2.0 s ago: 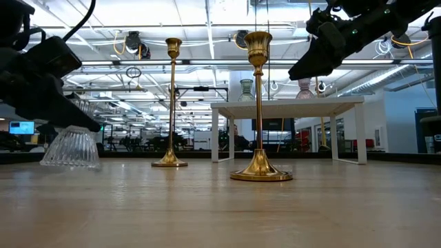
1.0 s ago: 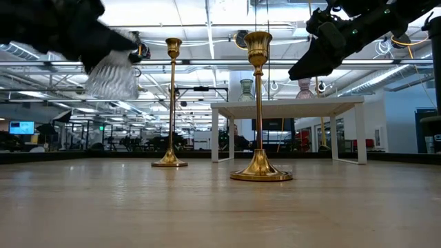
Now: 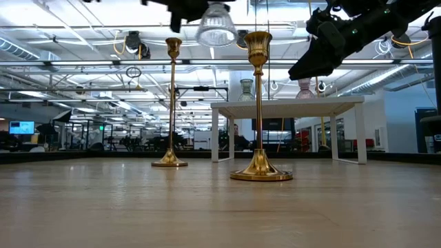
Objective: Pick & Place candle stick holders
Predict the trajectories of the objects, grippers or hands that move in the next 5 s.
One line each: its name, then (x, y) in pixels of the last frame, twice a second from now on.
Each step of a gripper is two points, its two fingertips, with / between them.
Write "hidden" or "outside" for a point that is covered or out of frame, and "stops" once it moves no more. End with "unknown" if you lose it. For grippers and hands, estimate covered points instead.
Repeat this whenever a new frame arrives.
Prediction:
clear ribbed glass candle holder: (216, 21) (247, 41) (268, 65) (265, 78) (263, 81) (264, 81) (269, 79) (272, 79) (272, 80) (272, 80) (277, 68)
robot's left gripper: (230, 8)/outside (259, 31)/(265, 24) (272, 53)/(279, 48) (269, 66)/(276, 61) (265, 79)/(272, 74) (266, 79)/(273, 75) (275, 65)/(283, 61) (273, 64)/(281, 60) (275, 69)/(283, 64) (276, 68)/(283, 63) (280, 56)/(287, 50)
robot's right gripper: (290, 78)/(292, 82) (290, 78)/(292, 82) (292, 82)/(296, 85) (295, 87)/(300, 88) stops

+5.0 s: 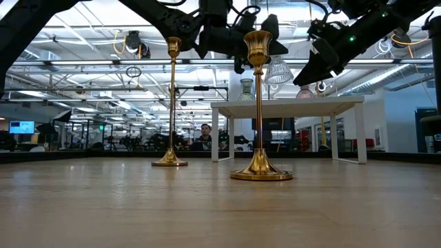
clear ribbed glass candle holder: (277, 68) (273, 77) (269, 85) (270, 86) (270, 86) (270, 86) (270, 88) (270, 88) (274, 89) (277, 90) (278, 90)
robot's left gripper: (280, 56)/(287, 50) (278, 65)/(284, 61) (274, 79)/(281, 76) (270, 84)/(279, 79) (265, 71)/(274, 65) (237, 29)/(244, 21) outside outside outside outside (200, 1)/outside
robot's right gripper: (295, 87)/(300, 88) (298, 91)/(302, 91) (298, 91)/(302, 91) (296, 90)/(299, 91) (284, 81)/(287, 83) (270, 74)/(277, 75) (267, 59)/(278, 60) (263, 75)/(274, 72) (268, 82)/(278, 78) (272, 84)/(283, 80) (278, 68)/(290, 65)

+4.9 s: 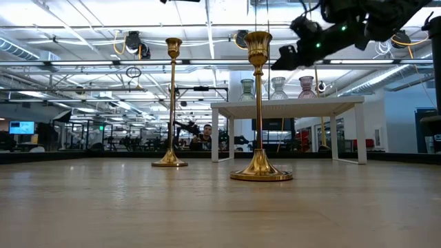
pink ribbed glass candle holder: (307, 89) (307, 89) (307, 89) (307, 89) (307, 89) (307, 89) (316, 87) stops
robot's left gripper: outside (199, 2)/outside (199, 2)/outside (199, 3)/outside (199, 2)/outside (200, 2)/outside (200, 2)/outside (199, 3)/outside (199, 2)/outside (192, 7)/outside (167, 20)/(166, 12)
robot's right gripper: (274, 72)/(286, 69) (297, 76)/(309, 71) (300, 81)/(311, 76) (307, 75)/(319, 72) (300, 87)/(312, 87) (299, 92)/(309, 92) (311, 94)/(316, 93) (315, 93)/(321, 93) (308, 93)/(315, 93) (310, 78)/(319, 79) (312, 56)/(313, 63)

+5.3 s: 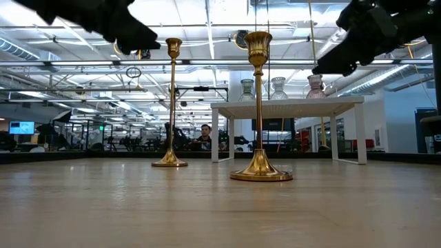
tall brass candlestick: (172, 103) (172, 103) (172, 103) (173, 101) (215, 41) (233, 30) (236, 50) (240, 59) stops
robot's left gripper: (161, 46)/(157, 37) (164, 81)/(160, 73) (183, 94)/(183, 89) (187, 94)/(187, 94) (234, 7)/(234, 7) (245, 36)/(245, 36) (245, 56)/(245, 55) (245, 54)/(246, 54) (243, 52)/(247, 48) (234, 45)/(237, 40) (230, 68)/(225, 60)
robot's right gripper: (319, 66)/(315, 74) (322, 81)/(316, 89) (324, 78)/(317, 87) (333, 94)/(324, 101) (333, 84)/(323, 91) (331, 78)/(322, 84) stops

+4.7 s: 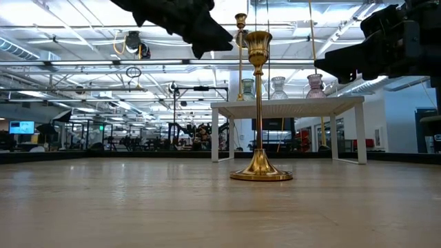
short brass candlestick: (260, 107) (269, 100) (277, 93) (284, 86) (283, 79) (281, 71) (279, 63) (277, 43) (272, 48) (273, 56) (275, 64)
robot's left gripper: (232, 47)/(232, 40) (233, 88)/(225, 80) (268, 109)/(262, 104) (295, 72)/(294, 70) (299, 29)/(300, 29) (282, 56)/(282, 56) (283, 58)/(284, 58) (280, 39)/(280, 39) (273, 38)/(274, 38) (272, 60)/(272, 60) (274, 64)/(275, 64)

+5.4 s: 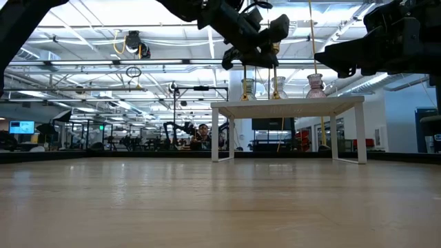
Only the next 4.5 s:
medium brass candlestick: hidden hidden hidden hidden hidden hidden hidden (411, 72) (372, 62) (333, 51)
robot's left gripper: (273, 65)/(277, 63) (270, 58)/(275, 56) (252, 37)/(256, 35) (207, 10)/(210, 9) (196, 4)/(199, 2) (197, 2)/outside (197, 2)/(201, 0) outside outside outside
robot's right gripper: (331, 72)/(321, 76) (334, 82)/(323, 86) outside/(422, 53) outside/(435, 47) outside outside outside (404, 25)/(400, 27) (313, 8)/(313, 9) (321, 37)/(322, 38)

